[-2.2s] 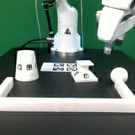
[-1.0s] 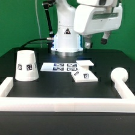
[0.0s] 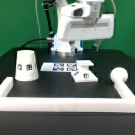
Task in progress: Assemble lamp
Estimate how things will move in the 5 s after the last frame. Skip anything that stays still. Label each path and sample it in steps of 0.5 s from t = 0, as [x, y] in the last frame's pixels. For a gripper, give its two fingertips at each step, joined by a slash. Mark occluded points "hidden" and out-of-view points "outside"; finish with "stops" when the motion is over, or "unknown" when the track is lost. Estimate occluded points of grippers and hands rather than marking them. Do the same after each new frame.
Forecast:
white lamp base: [84, 72] [84, 72] [84, 72] [84, 72] [84, 72] [84, 72] [85, 74] [86, 76] [92, 80] [100, 85] [108, 90]
gripper: [75, 54]/[92, 52] [75, 55]/[93, 53] [74, 58]/[92, 56] [75, 61]/[93, 59] [76, 65]/[93, 63] [75, 67]/[93, 65] [77, 67]/[91, 65] [78, 69]/[92, 67] [83, 74]/[97, 72] [92, 80]/[108, 78] [101, 84]/[119, 83]

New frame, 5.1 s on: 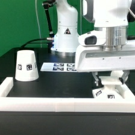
white lamp base: [109, 91] [110, 93] [109, 92] [106, 92] stops
gripper: [101, 85]/[119, 84] [102, 87]/[121, 86] [95, 83]/[118, 81] [94, 68]/[115, 67] [95, 68]/[116, 68] [99, 66]/[120, 67] [100, 67]/[122, 68] [107, 67]/[128, 68] [106, 67]/[127, 68] [106, 66]/[127, 67] [103, 66]/[124, 68]

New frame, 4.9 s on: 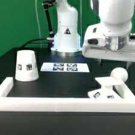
white lamp bulb: [119, 76] [119, 76] [119, 76] [119, 76] [119, 76] [119, 76] [118, 72] [116, 65] [113, 57] [115, 53] [115, 49]
gripper: [103, 65]/[124, 67] [107, 65]/[128, 68] [108, 67]/[129, 70] [110, 70]/[130, 73] [111, 73]/[131, 75] [110, 76]/[130, 78] [111, 76]/[127, 78] [109, 71]/[125, 72] [105, 59]/[123, 59] [106, 56]/[124, 56] [110, 51]/[129, 49]

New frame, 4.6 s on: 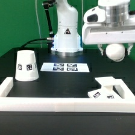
white lamp bulb: [115, 52] [115, 49] [114, 46] [112, 46] [110, 46] [107, 47] [105, 51] [111, 53] [111, 55] [110, 58] [109, 61]
gripper: [107, 54]/[125, 53] [111, 51]/[130, 49] [102, 47]/[121, 45] [101, 47]/[120, 45] [100, 46]/[119, 45] [98, 46]/[117, 45] [93, 50]/[112, 51] [99, 52]/[119, 52] [101, 53]/[120, 54] [100, 56]/[120, 56] [99, 59]/[119, 59]

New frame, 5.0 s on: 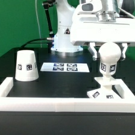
white lamp base: [105, 91] [109, 90] [109, 90] [109, 91] [109, 91] stops
white lamp bulb: [109, 61] [112, 63] [112, 64] [111, 64] [111, 64] [111, 64] [111, 64] [111, 64] [111, 64] [110, 64] [110, 64]
gripper: [99, 59]/[119, 59] [103, 62]/[122, 62] [102, 62]/[121, 62] [100, 63]/[122, 63] [99, 62]/[122, 62] [100, 51]/[123, 51] [100, 56]/[122, 54] [101, 58]/[123, 55] [99, 59]/[121, 56] [101, 59]/[120, 57] [98, 58]/[120, 57]

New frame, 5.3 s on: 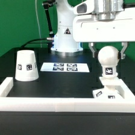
white lamp bulb: [109, 64] [112, 64] [113, 65] stops
gripper: [99, 58]/[119, 58] [104, 57]/[119, 59] [104, 58]/[119, 60] [102, 59]/[125, 59] [100, 59]/[126, 58] [101, 60]/[125, 58] [102, 60]/[122, 58] [107, 60]/[117, 57] [114, 62]/[115, 59] [115, 63]/[112, 60] [114, 63]/[112, 60]

